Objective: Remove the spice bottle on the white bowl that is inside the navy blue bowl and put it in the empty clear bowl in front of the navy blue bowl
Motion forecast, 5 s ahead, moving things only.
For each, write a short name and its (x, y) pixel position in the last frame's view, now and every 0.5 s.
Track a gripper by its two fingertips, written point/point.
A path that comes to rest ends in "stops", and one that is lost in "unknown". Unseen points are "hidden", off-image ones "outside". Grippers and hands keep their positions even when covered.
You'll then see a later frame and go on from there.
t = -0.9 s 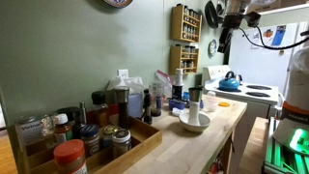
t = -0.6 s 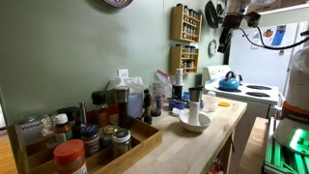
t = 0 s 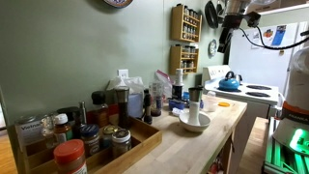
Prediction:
gripper: (222, 54)/(219, 53) (222, 54)/(219, 53) (222, 54)/(219, 53) (222, 54)/(219, 53) (220, 52)/(217, 52) (208, 52)/(205, 53) (209, 67)/(208, 66) (211, 72)/(209, 72) (211, 75)/(208, 76) (206, 82)/(203, 83) (202, 85)/(198, 87)

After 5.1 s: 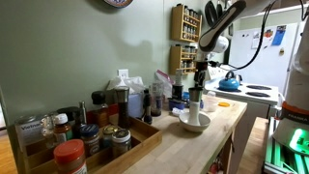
clear spice bottle with black cap: hidden hidden hidden hidden hidden hidden (206, 85) (214, 89) (215, 90) (213, 91) (212, 95)
gripper: (201, 86)/(197, 87) (197, 89)/(194, 91) (197, 91)/(194, 92) (197, 92)/(194, 93) (196, 92)/(194, 93) (198, 85)/(196, 86) (208, 81)/(208, 81) (216, 86)/(215, 85) (217, 86)/(215, 86) (215, 86)/(212, 87) (214, 90)/(211, 90)

